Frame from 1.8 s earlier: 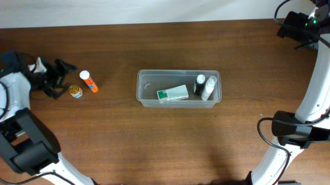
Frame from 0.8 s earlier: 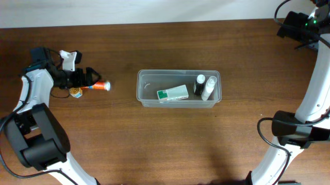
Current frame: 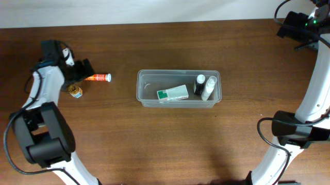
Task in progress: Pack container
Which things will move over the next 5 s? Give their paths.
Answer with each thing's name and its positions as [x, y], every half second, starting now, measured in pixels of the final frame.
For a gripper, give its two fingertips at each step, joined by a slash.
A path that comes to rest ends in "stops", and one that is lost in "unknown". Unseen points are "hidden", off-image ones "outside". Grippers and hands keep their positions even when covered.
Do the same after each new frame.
orange tube with white cap: [97, 78] [97, 76] [97, 76] [97, 76] [97, 76] [97, 76] [99, 79] [96, 86] [99, 87] [103, 80] [106, 80]
small jar with gold lid: [76, 91] [76, 91] [76, 91] [76, 91] [76, 91] hidden hidden [73, 106] stops
robot's left gripper: [73, 80]/[93, 70] [82, 55]/[105, 48] [82, 48]/[105, 52] [90, 57]/[106, 73] [96, 63]/[107, 81] [99, 63]/[109, 81] [108, 77]/[111, 83] [112, 78]/[115, 83] [113, 72]/[118, 76] [110, 63]/[115, 65] [110, 61]/[115, 63]

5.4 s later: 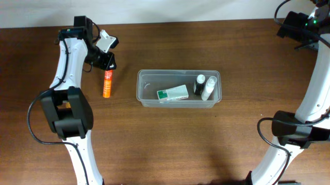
orange tube with white cap: [108, 81] [118, 71] [136, 65] [161, 67] [163, 71] [181, 75] [193, 77] [194, 77] [194, 77] [193, 78] [192, 79]
robot's left gripper: [111, 65]/[116, 66] [117, 49]/[121, 51] [152, 50]/[156, 55] [177, 55]/[179, 61] [178, 63]/[179, 68] [179, 67]/[181, 74] [179, 66]/[182, 75] [182, 60]/[185, 68] [207, 58]/[210, 67] [211, 58]/[214, 68] [209, 63]/[212, 72]

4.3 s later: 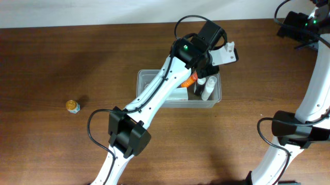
orange tube with white cap: [193, 78] [192, 79] [191, 80] [190, 80] [190, 81] [186, 84] stops
robot's left gripper: [211, 59]/[214, 68] [210, 64]/[213, 72] [203, 61]/[206, 69] [201, 60]/[204, 68] [201, 61]/[204, 70] [200, 64]/[203, 72] [194, 55]/[204, 76] [127, 26]/[150, 44] [64, 62]/[91, 59] [67, 92]/[92, 86] [67, 93]/[90, 87]

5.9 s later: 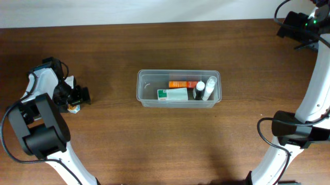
small jar with gold lid: [73, 106] [77, 94] [80, 82] hidden hidden [147, 88] hidden hidden [151, 98] stops
robot's left gripper: [69, 110]/[90, 103] [76, 107]/[83, 104] [74, 92]/[83, 89] [114, 69]/[123, 71] [146, 76]/[153, 80] [146, 86]/[152, 90] [151, 92]/[157, 97] [151, 91]/[156, 97] [150, 91]/[156, 97] [149, 90]/[156, 98] [147, 66]/[162, 81]

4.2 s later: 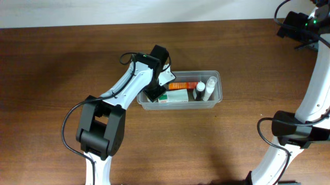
robot's left gripper: [149, 90]/[156, 98] [148, 89]/[156, 99] [138, 56]/[158, 74] [57, 58]/[90, 62] [47, 61]/[80, 62] [40, 43]/[77, 45] [57, 60]/[91, 64] [86, 98]/[113, 103] [94, 114]/[120, 119] [96, 119]/[121, 124] [93, 116]/[120, 122]

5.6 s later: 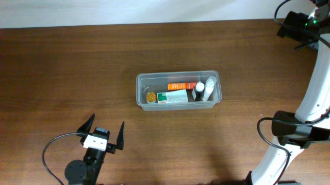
robot's right gripper: [284, 32]/[313, 45] [284, 32]/[314, 45] [283, 32]/[313, 45] [278, 35]/[318, 45] [286, 63]/[323, 75] [258, 91]/[287, 95] [244, 103]/[270, 104] [236, 108]/[260, 110] [233, 110]/[257, 112] stops

